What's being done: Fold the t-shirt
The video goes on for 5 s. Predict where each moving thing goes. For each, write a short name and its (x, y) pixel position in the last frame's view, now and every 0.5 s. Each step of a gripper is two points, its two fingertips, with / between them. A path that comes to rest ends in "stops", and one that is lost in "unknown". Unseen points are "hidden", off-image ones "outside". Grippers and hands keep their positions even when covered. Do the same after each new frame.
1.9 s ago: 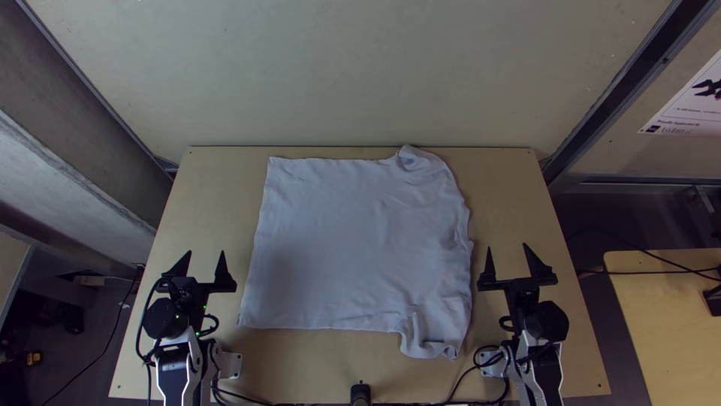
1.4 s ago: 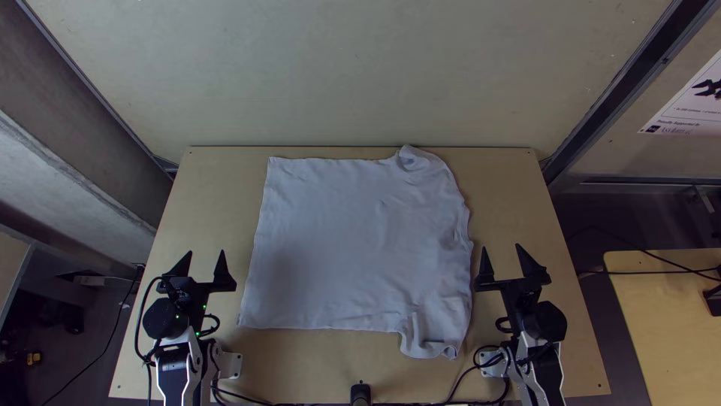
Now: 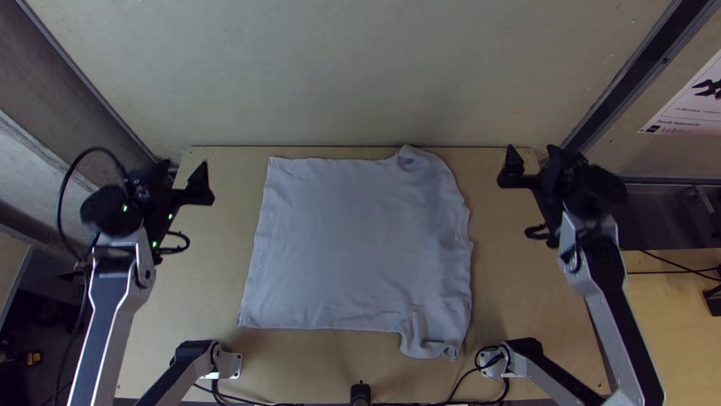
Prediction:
robot's left gripper: (172, 158)/(213, 161) (205, 143)/(238, 143) (240, 153)/(269, 150) (249, 160)/(276, 158) (255, 159)/(281, 159) (257, 160)/(282, 160) (256, 150)/(283, 151) (257, 151)/(284, 152) (256, 151)/(283, 152) (247, 150)/(274, 148) (247, 157)/(274, 153)
robot's right gripper: (505, 142)/(547, 142) (485, 123)/(523, 124) (467, 137)/(498, 143) (464, 146)/(494, 152) (464, 145)/(494, 152) (453, 151)/(481, 157) (436, 153)/(461, 158) (428, 158)/(451, 163) (426, 157)/(450, 163) (435, 137)/(459, 144) (441, 144)/(466, 152)

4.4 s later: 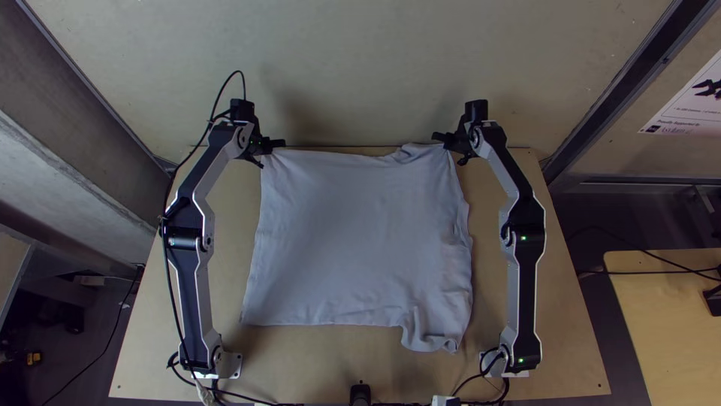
light gray t-shirt: (364, 244) (364, 242) (363, 247) (362, 256) (362, 263) stops
robot's left gripper: (249, 148)/(276, 146) (248, 156)/(274, 152) (242, 166)/(270, 163) (236, 185)/(264, 182) (237, 211)/(265, 209) (237, 218)/(264, 216) (223, 215)/(254, 215) (218, 257)/(250, 263) (214, 305)/(244, 317) (220, 313)/(249, 325) (227, 314)/(256, 326)
robot's right gripper: (435, 139)/(459, 146) (439, 142)/(464, 149) (445, 158)/(472, 164) (452, 179)/(479, 185) (453, 214)/(481, 220) (462, 226)/(490, 232) (475, 232)/(506, 239) (482, 251)/(515, 257) (483, 264)/(517, 270) (480, 273)/(513, 278) (480, 277)/(513, 282)

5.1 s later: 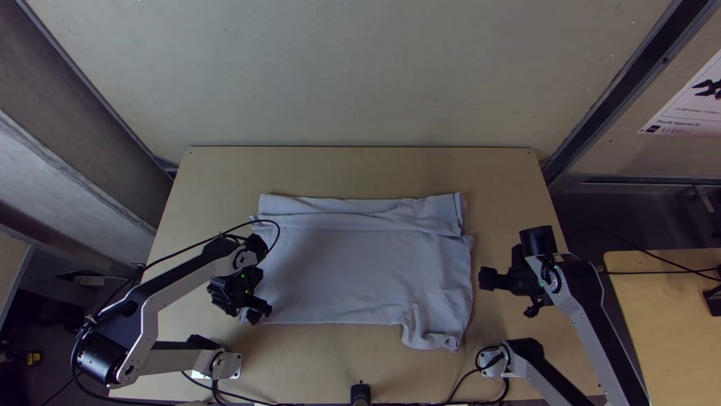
light gray t-shirt: (362, 263) (363, 262) (363, 262) (363, 261) (364, 258) (366, 246) (365, 235) (363, 226) stops
robot's left gripper: (228, 313)/(256, 325) (236, 303)/(263, 317) (236, 302)/(264, 316) (236, 302)/(264, 316) (231, 284)/(260, 295) (228, 268)/(258, 277) (236, 231)/(265, 240) (243, 205)/(270, 213) (252, 209)/(278, 216) (248, 201)/(274, 204) (243, 210)/(263, 204)
robot's right gripper: (480, 280)/(513, 285) (467, 321)/(501, 322) (448, 323)/(479, 325) (442, 319)/(472, 321) (448, 304)/(478, 307) (459, 276)/(491, 281) (457, 244)/(488, 249) (451, 209)/(479, 215) (445, 207)/(471, 212) (460, 191)/(489, 193) (481, 167)/(515, 171)

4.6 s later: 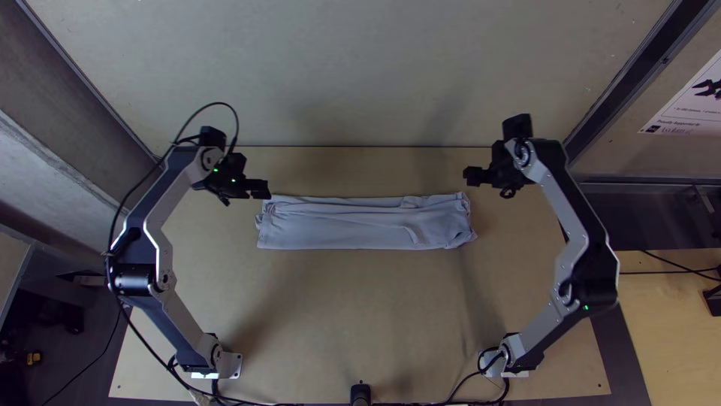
light gray t-shirt: (363, 222) (365, 222) (368, 222) (371, 222) (373, 222) (302, 222) (267, 220) (285, 219) (306, 220) (315, 221) (317, 222)
robot's left gripper: (245, 197)/(270, 198) (243, 214)/(262, 206) (254, 227)/(269, 218) (295, 223)/(314, 219) (288, 221)/(311, 220) (218, 222)/(245, 221) (175, 197)/(208, 209) (216, 180)/(246, 200) (269, 180)/(295, 201) (328, 204)/(354, 215) (346, 198)/(372, 195)
robot's right gripper: (465, 183)/(495, 185) (487, 166)/(521, 170) (493, 172)/(528, 176) (491, 178)/(526, 183) (488, 193)/(522, 198) (480, 196)/(513, 203) (479, 203)/(512, 210) (492, 205)/(524, 214) (502, 209)/(535, 219) (493, 223)/(525, 232) (481, 224)/(513, 230)

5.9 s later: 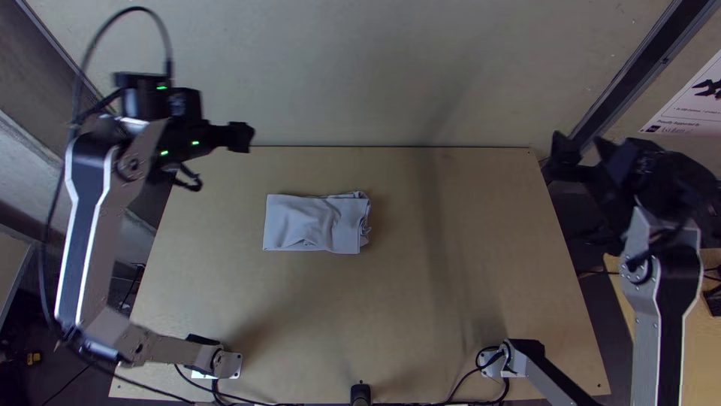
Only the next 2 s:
robot's left gripper: (217, 127)/(256, 129) (124, 163)/(175, 164) (146, 249)/(191, 248) (182, 248)/(220, 247) (196, 255)/(231, 255)
robot's right gripper: (551, 128)/(597, 134) (624, 182)/(689, 183) (571, 253)/(628, 252) (511, 238)/(552, 238) (492, 245)/(527, 245)

